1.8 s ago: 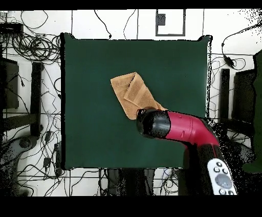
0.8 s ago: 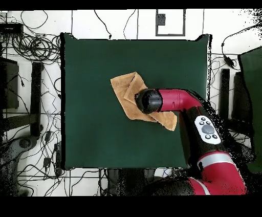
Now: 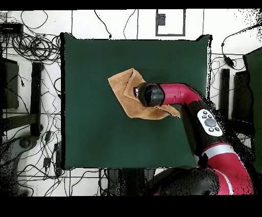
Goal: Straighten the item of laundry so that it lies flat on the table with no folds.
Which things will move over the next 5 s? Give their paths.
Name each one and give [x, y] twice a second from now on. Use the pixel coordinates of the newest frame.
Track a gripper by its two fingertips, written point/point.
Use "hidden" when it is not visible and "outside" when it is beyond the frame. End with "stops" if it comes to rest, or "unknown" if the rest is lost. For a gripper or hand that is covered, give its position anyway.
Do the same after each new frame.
tan towel: [141, 97] [141, 96] [140, 93] [141, 89] stops
gripper: [138, 89]/[146, 87] [138, 89]/[145, 87] [138, 84]/[145, 82] [138, 73]/[146, 70] [145, 61]/[153, 58] [150, 60]/[158, 58] [156, 62]/[164, 61] [150, 72]/[158, 71] [144, 77]/[151, 76] [141, 78]/[149, 76] [140, 80]/[148, 79]

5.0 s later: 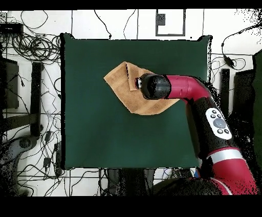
gripper: [140, 80]/[148, 79] [134, 86]/[142, 85] [128, 90]/[136, 89] [125, 93]/[133, 92] [123, 96]/[131, 95] [123, 96]/[131, 94] [124, 96]/[131, 94] [125, 93]/[132, 90] [127, 91]/[134, 89] [128, 92]/[135, 89] [129, 90]/[136, 88]

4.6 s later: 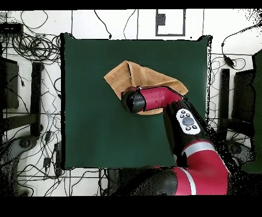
tan towel: [142, 88] [143, 87] [145, 84] [147, 81] [148, 79] [148, 79] [148, 79] [150, 78] [151, 77] [153, 75] [153, 75]
gripper: [128, 92]/[135, 89] [129, 90]/[136, 87] [130, 88]/[137, 85] [132, 81]/[139, 79] [133, 78]/[140, 76] [133, 78]/[141, 76] [133, 78]/[141, 76] [138, 78]/[145, 76] [145, 73]/[152, 71] [148, 68]/[156, 66] [148, 68]/[156, 66]

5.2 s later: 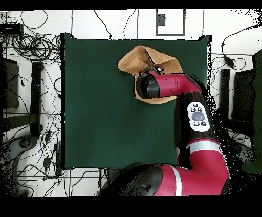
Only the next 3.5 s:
gripper: [145, 71]/[153, 69] [141, 73]/[149, 71] [141, 73]/[148, 71] [140, 75]/[148, 73] [137, 80]/[145, 79] [133, 86]/[141, 85] [133, 80]/[141, 79] [136, 80]/[144, 80]

